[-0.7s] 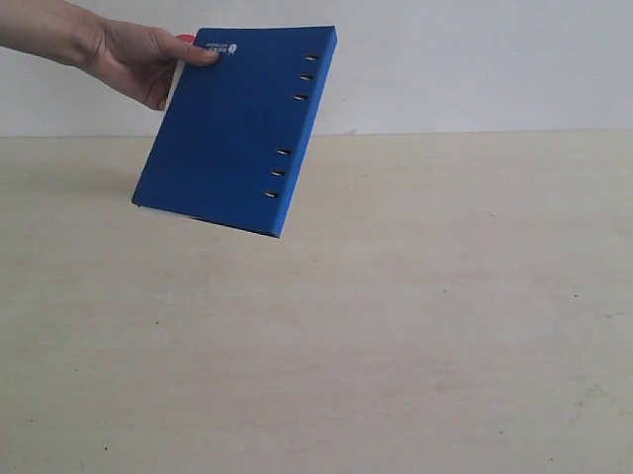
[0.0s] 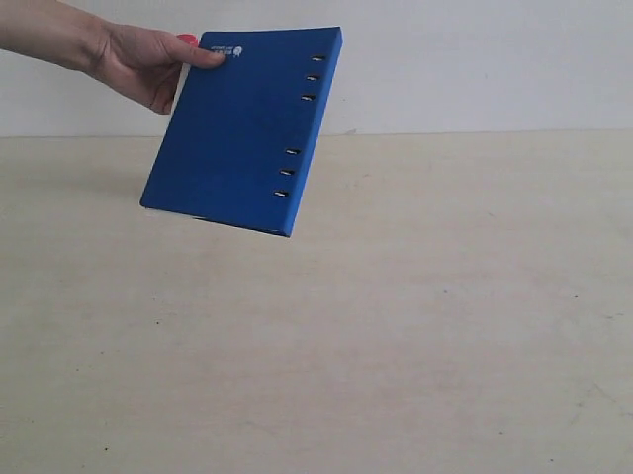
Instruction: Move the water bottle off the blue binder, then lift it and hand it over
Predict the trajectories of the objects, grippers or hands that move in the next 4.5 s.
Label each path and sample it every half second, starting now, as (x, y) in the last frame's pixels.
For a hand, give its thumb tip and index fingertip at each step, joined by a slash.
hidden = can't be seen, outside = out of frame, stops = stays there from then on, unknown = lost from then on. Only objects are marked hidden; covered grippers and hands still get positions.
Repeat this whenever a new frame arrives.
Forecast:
blue binder: (244, 128) (251, 128) (257, 128) (264, 128) (273, 144) (287, 143) (295, 154) (284, 145) (278, 161) (270, 174)
human hand: (223, 59)/(212, 85) (229, 59)/(217, 85) (235, 58)/(222, 84) (241, 57)/(226, 84) (248, 73)/(231, 98) (261, 70)/(242, 96) (269, 80)/(249, 106) (256, 73)/(237, 99) (247, 90)/(228, 116) (240, 102)/(221, 127)

